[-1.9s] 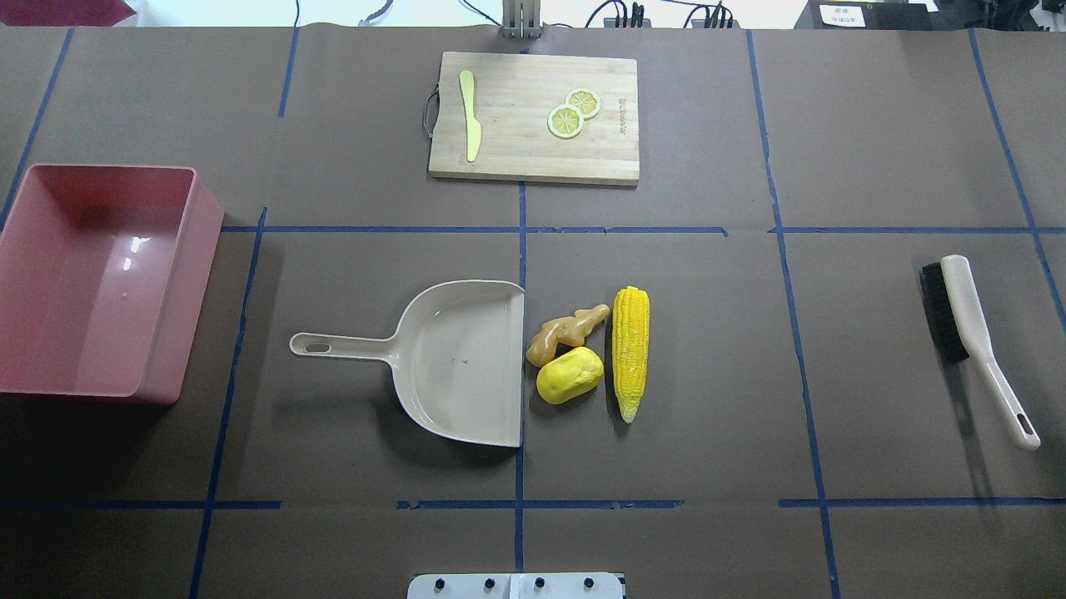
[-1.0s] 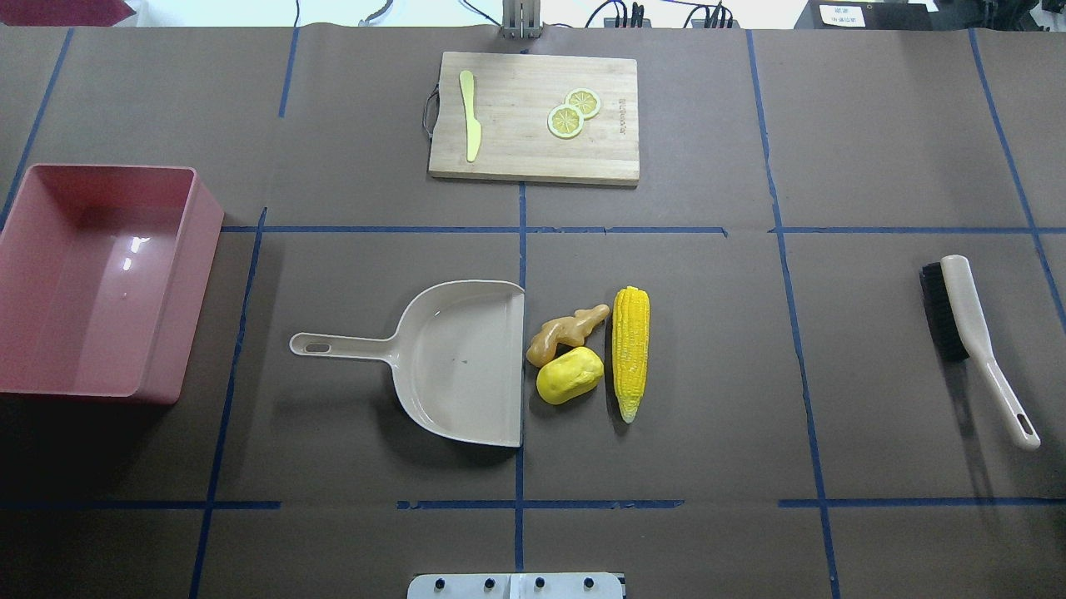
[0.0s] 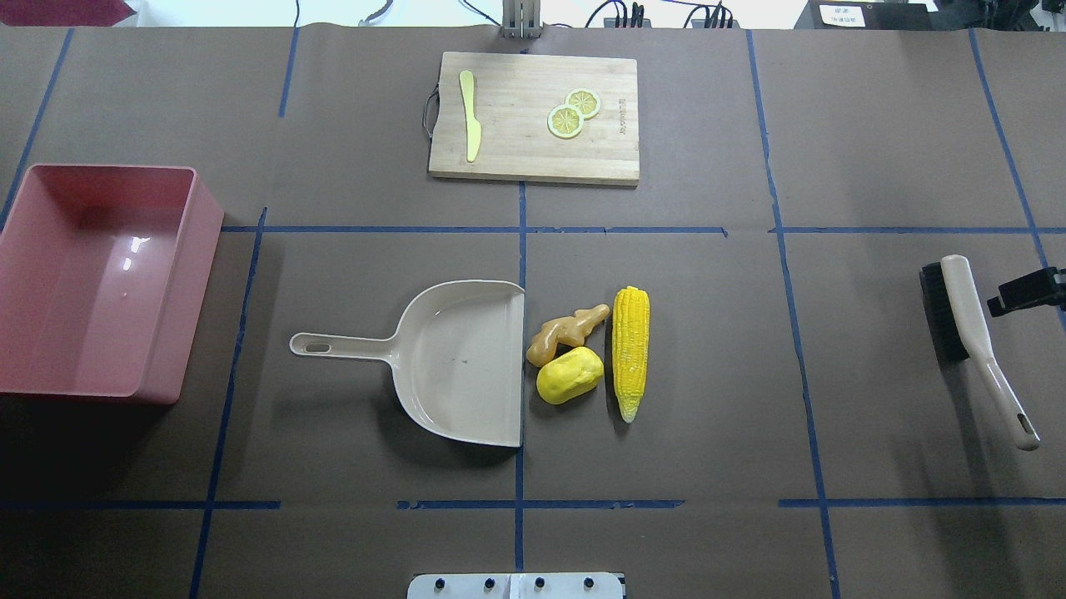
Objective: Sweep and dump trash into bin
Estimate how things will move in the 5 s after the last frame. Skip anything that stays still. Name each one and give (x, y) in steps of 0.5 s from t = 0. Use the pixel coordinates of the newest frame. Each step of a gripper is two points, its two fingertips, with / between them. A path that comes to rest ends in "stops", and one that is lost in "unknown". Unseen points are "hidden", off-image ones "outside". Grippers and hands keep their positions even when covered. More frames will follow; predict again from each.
white hand brush with black bristles: (971, 338) (971, 338) (971, 338) (971, 338) (971, 338) (961, 336) (942, 322) (930, 314) stops
robot's left gripper: outside outside outside outside outside outside outside outside outside/(10, 168) (165, 163)/(180, 222) (287, 254)/(287, 319)
robot's right gripper: (992, 307)/(1056, 302) (969, 339)/(1029, 334) (961, 358)/(1019, 352) (950, 374)/(1008, 371) (951, 378)/(992, 377) (964, 382)/(981, 381) (940, 366)/(956, 365) (927, 358)/(944, 356) stops

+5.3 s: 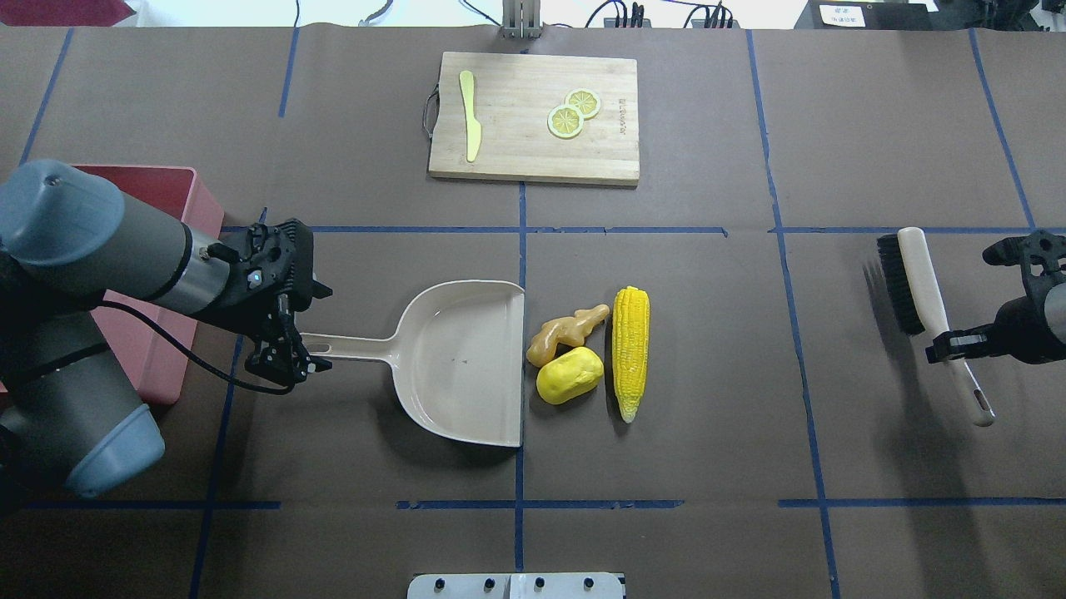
beige dustpan: (441, 359) (441, 359) (441, 359) (441, 359) (441, 362) (440, 349) (432, 343) (426, 341) (428, 343) stops
white hand brush with black bristles: (928, 311) (928, 312) (929, 313) (929, 313) (929, 313) (929, 313) (929, 313) (912, 317) (856, 331) (801, 344) (747, 360)
robot's left gripper: (329, 299)/(327, 365) (353, 333)/(348, 399) (363, 334)/(358, 398) (371, 340)/(366, 400) (385, 352)/(382, 395) (389, 351)/(387, 373) (377, 335)/(376, 356) stops
robot's right gripper: (926, 356)/(943, 354) (927, 356)/(943, 354) (927, 356)/(943, 355) (927, 357)/(944, 355) (927, 357)/(944, 356) (927, 357)/(944, 356) (927, 357)/(944, 355) (925, 357)/(941, 356) (877, 356)/(894, 357) (807, 375)/(823, 378) (732, 409)/(748, 412)

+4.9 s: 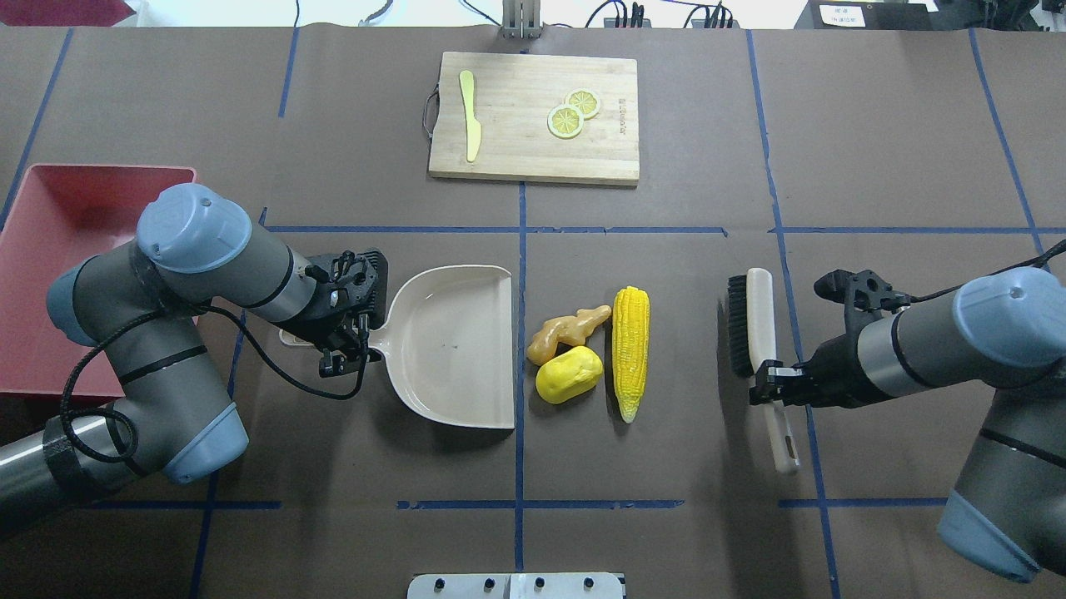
white hand brush with black bristles: (760, 354) (713, 377) (666, 398) (635, 403) (608, 404) (582, 403) (559, 402) (520, 400) (499, 398) stops
yellow corn cob: (630, 351) (630, 351) (628, 351) (598, 349) (574, 348) (547, 347) (524, 346) (484, 343) (465, 341) stops
tan ginger root: (566, 331) (566, 331) (565, 331) (550, 322) (534, 312) (514, 300) (494, 294) (449, 301) (429, 308) stops
yellow lumpy potato: (570, 376) (570, 376) (569, 376) (549, 378) (532, 381) (504, 385) (481, 389) (445, 390) (429, 384) stops
robot's right gripper: (751, 397)/(767, 400) (696, 430)/(713, 433) (653, 439)/(670, 442) (620, 445)/(638, 447) (596, 445)/(614, 447) (567, 443)/(585, 444) (538, 446)/(557, 447) (499, 440)/(518, 441) (483, 440)/(501, 440) stops

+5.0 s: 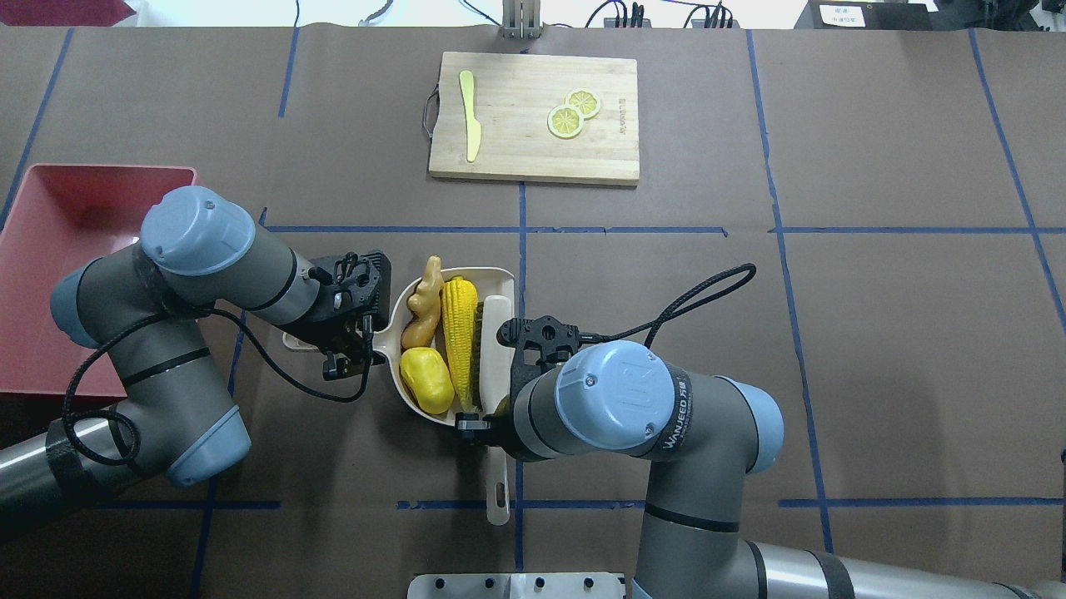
beige dustpan: (436, 346) (438, 345) (439, 342) (444, 336) (437, 299) (382, 217) (267, 163) (165, 141) (64, 124) (0, 118) (0, 142)
white hand brush with black bristles: (493, 396) (509, 392) (545, 382) (584, 365) (605, 363) (611, 366) stops
yellow corn cob: (461, 341) (463, 340) (466, 337) (471, 330) (464, 293) (405, 214) (303, 161) (200, 140) (97, 122) (29, 117) (15, 146)
tan ginger root: (425, 306) (425, 305) (426, 302) (429, 293) (417, 257) (352, 180) (239, 132) hidden hidden hidden hidden
yellow lumpy potato: (426, 381) (428, 380) (431, 377) (436, 371) (429, 338) (374, 264) (272, 211) (169, 191) (65, 176) (0, 171) hidden
robot's left gripper: (384, 342)/(382, 363) (384, 342)/(384, 363) (386, 341)/(385, 362) (389, 334)/(389, 356) (375, 291)/(376, 314) (313, 230)/(317, 253) (205, 187)/(212, 209) (80, 167)/(86, 188) outside outside outside
robot's right gripper: (478, 439)/(497, 440) (493, 434)/(512, 435) (528, 427)/(548, 428) (578, 409)/(597, 410) (599, 407)/(618, 408) (602, 410)/(621, 410) stops

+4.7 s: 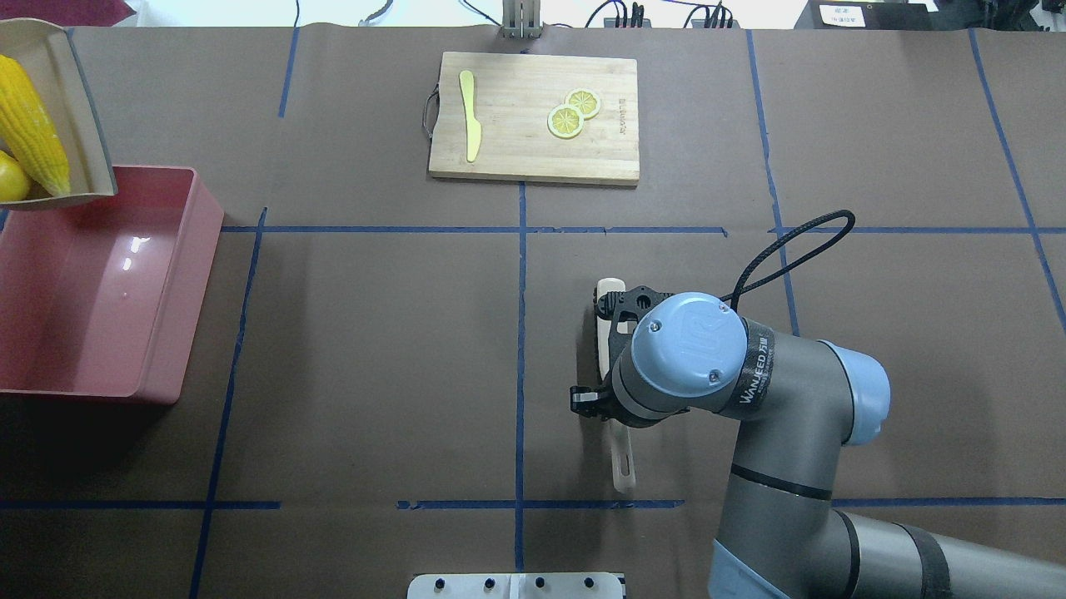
beige dustpan: (0, 123) (0, 159) (0, 174) (0, 176) (0, 171) (0, 146) (33, 138) (110, 157) (190, 185) (285, 255) (380, 321)
yellow corn cob: (25, 123) (7, 165) (21, 190) (160, 248) (173, 253) stops
tan ginger root: hidden hidden (0, 153) (132, 247) (147, 246) (149, 245) (150, 245) (150, 245) (150, 245) (150, 245) hidden
yellow lumpy potato: (0, 176) hidden hidden (35, 255) (106, 298) (112, 320) (107, 329) (107, 329) (107, 329) (107, 329) hidden
robot's left gripper: outside outside outside outside outside outside outside (6, 145)/(6, 167) (140, 199)/(138, 220) (253, 276)/(249, 298) (333, 314)/(330, 335)

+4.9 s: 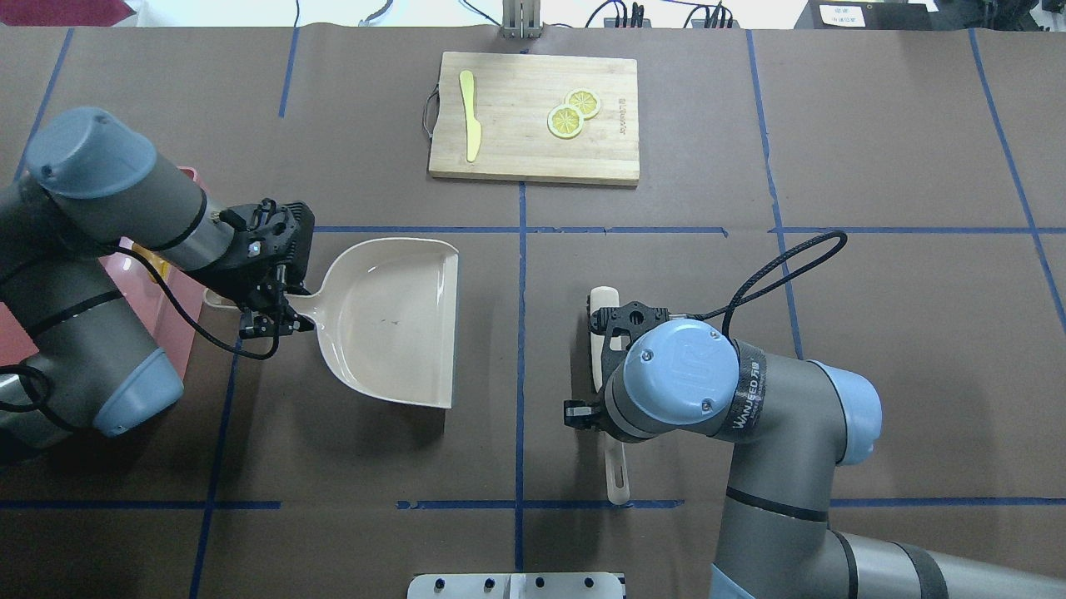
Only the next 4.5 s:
beige dustpan: (370, 318) (409, 331) (421, 333) (430, 334) stops
robot's left gripper: (317, 309)/(313, 330) (367, 325)/(363, 345) (380, 328)/(376, 349) (383, 323)/(381, 348) (381, 295)/(378, 353) (359, 259)/(366, 321) (245, 168)/(270, 226) (77, 95)/(125, 145) outside outside

